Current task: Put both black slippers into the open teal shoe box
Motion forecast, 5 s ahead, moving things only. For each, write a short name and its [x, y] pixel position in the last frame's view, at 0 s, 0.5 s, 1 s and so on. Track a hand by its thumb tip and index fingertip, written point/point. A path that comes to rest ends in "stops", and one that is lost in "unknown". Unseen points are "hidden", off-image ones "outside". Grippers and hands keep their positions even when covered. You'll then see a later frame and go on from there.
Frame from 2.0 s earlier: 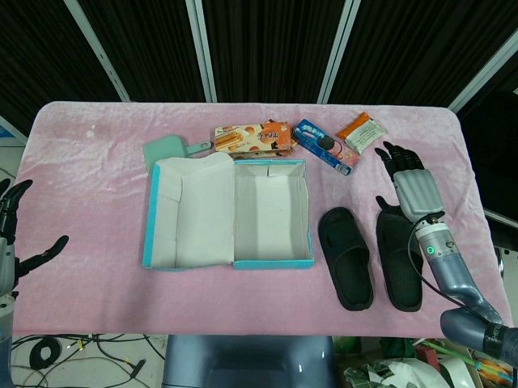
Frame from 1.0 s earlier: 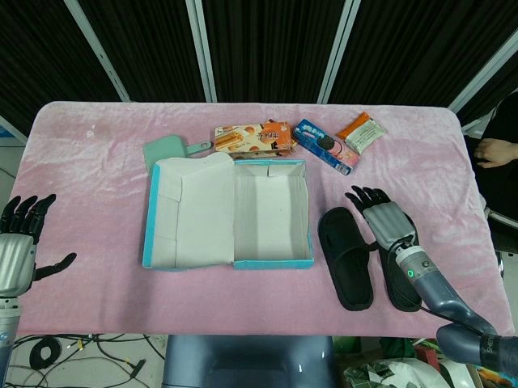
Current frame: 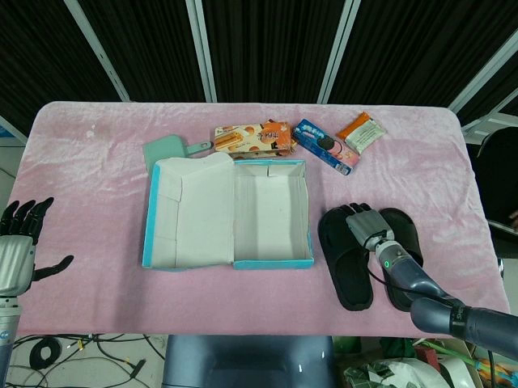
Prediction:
black slipper: [346, 258] [350, 262] [356, 248] [351, 230] [309, 220] [280, 204] [270, 190] [266, 194] [264, 218] [268, 234] [270, 237]
open teal shoe box: [228, 213] [228, 213] [228, 213] [228, 213] [228, 213] [228, 213] [228, 213] [229, 214] [234, 221] [241, 234] [242, 237]
right robot hand: [359, 249]/[336, 213] [359, 249]/[344, 221] [368, 239]/[354, 204] [363, 226]/[354, 184] [324, 213]/[312, 170] [293, 198]/[284, 156] [283, 189]/[279, 147] [279, 196]/[275, 154] [277, 220]/[266, 180] [280, 231]/[271, 193] [284, 235]/[273, 196]

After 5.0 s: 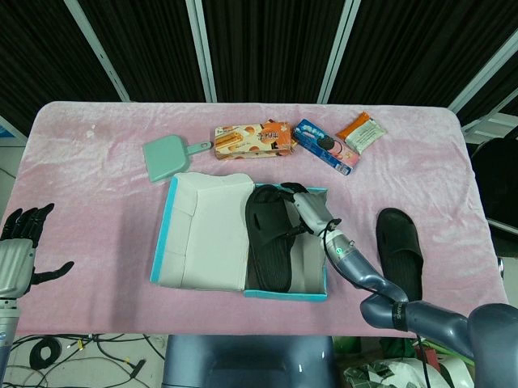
black slipper: [270, 237] [270, 240] [274, 243] [274, 243] [274, 243] [278, 243] [287, 241] stops
open teal shoe box: [242, 237] [242, 238] [244, 241] [244, 241] [244, 241] [248, 239] [257, 236] stops
right robot hand: [284, 235]/[273, 196] [287, 243]/[271, 202] [295, 249]/[276, 197] [301, 249]/[280, 202] [291, 254]/[265, 222] [289, 255]/[261, 223] [297, 252]/[269, 221] [298, 253]/[265, 220] [316, 257]/[293, 220] [308, 262]/[284, 227] [325, 249]/[300, 211]

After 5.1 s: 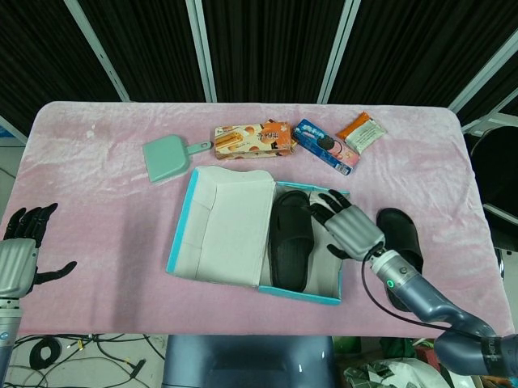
black slipper: [400, 259] [400, 259] [400, 259] [400, 259] [400, 261] [401, 267] [402, 261] [396, 246] [360, 244] [327, 237] [321, 223]
left robot hand: [75, 263]/[57, 205] [79, 263]/[63, 203] [83, 264]/[67, 204] [85, 266]/[70, 205] [88, 265]/[74, 206] [86, 268]/[70, 209] [82, 268]/[66, 209] [82, 268]/[65, 209] [80, 266]/[63, 207] stops
right robot hand: [329, 247]/[303, 208] [384, 245]/[364, 202] [402, 260]/[384, 216] [406, 261]/[390, 221] [403, 259]/[384, 229] [407, 259]/[390, 226] [412, 247]/[395, 216] [409, 238]/[395, 198] [374, 234]/[360, 196] [342, 227]/[329, 192] [336, 220]/[327, 181]

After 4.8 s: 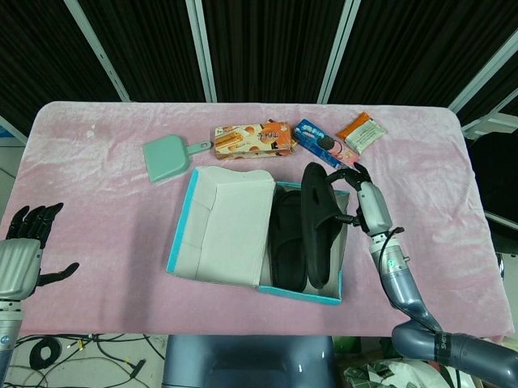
black slipper: [291, 241] [291, 241] [291, 241] [295, 244] [297, 247] [299, 248] [301, 250] stops
black slipper: [321, 224] [323, 222] [326, 234] [329, 244] [333, 242] [338, 244] [338, 248] [338, 250] stops
open teal shoe box: [260, 234] [260, 234] [260, 234] [264, 236] [269, 239] [271, 240] [274, 241] stops
right robot hand: [336, 218]/[326, 181] [337, 221]/[329, 182] [339, 235]/[331, 197] [341, 245]/[333, 205] [344, 248]/[338, 203] [351, 251]/[341, 207] [359, 256]/[344, 208] [358, 259]/[339, 209] [338, 255]/[314, 223] [338, 251]/[315, 217] [339, 255]/[318, 223]

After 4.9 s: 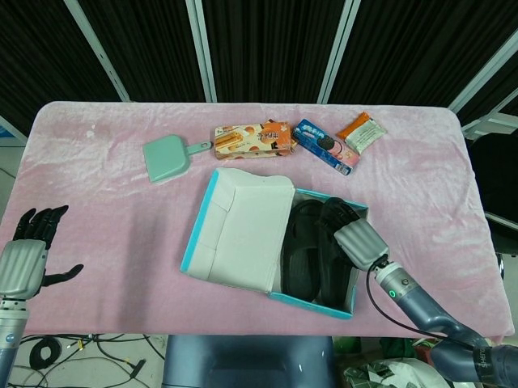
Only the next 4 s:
right robot hand: [338, 254]/[316, 222] [342, 258]/[324, 226] [344, 258]/[322, 219] [350, 256]/[330, 211] [372, 253]/[360, 213] [345, 273]/[327, 244] [342, 274]/[324, 248] [342, 275]/[324, 250] [342, 276]/[324, 252]

